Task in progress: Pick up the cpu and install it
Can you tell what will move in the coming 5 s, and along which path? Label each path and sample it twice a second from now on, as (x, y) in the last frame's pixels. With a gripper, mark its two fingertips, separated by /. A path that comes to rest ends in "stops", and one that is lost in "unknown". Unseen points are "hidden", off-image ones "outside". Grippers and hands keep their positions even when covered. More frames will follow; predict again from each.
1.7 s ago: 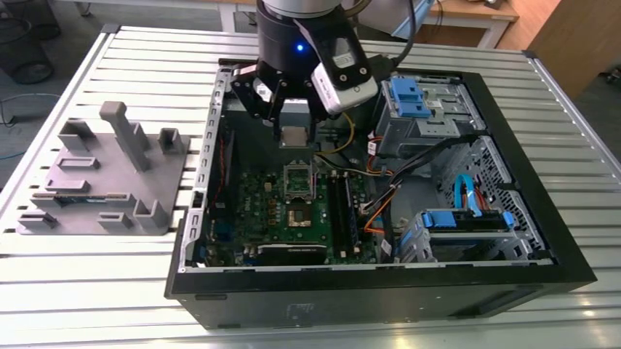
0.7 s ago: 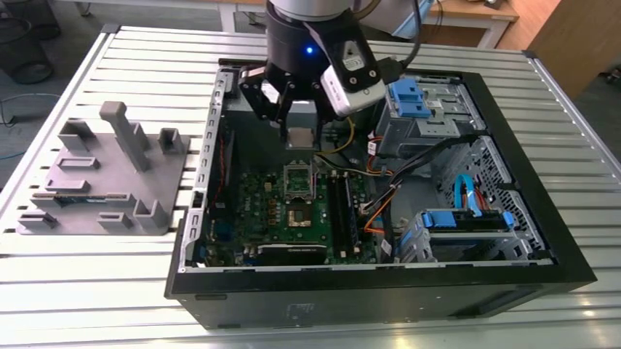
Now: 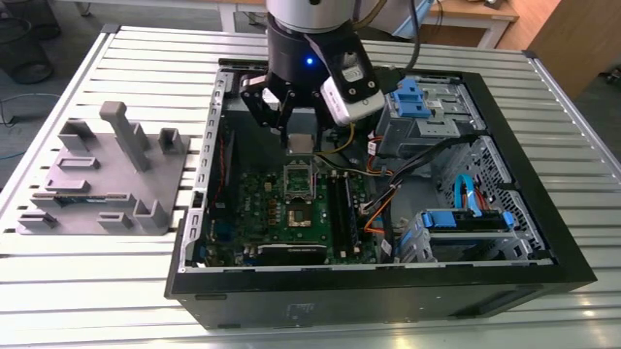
square silver CPU: (301, 143) (300, 149) (300, 154) (300, 159) (300, 161) (300, 163) (301, 165) (301, 167) stops
gripper: (319, 153)/(290, 154) (318, 159)/(290, 160) (318, 165)/(290, 166) (319, 170)/(291, 171) (319, 174)/(292, 176) (319, 177)/(292, 178) stops

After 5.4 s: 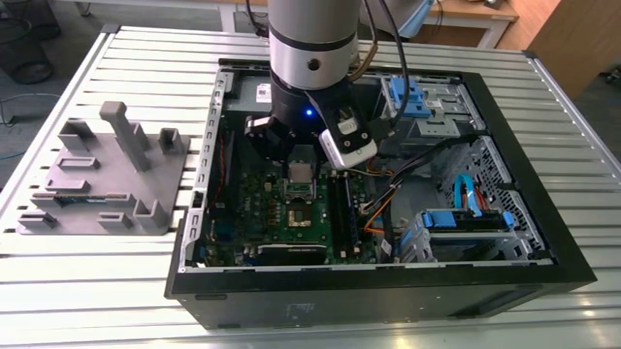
square silver CPU: (301, 173) (301, 173) (301, 173) (301, 176) (301, 179) (300, 183) (300, 186) stops
gripper: (319, 184)/(292, 185) (319, 185)/(292, 186) (319, 185)/(292, 186) (319, 187)/(292, 188) (319, 191)/(293, 192) (319, 195)/(293, 196) (319, 198)/(293, 200) stops

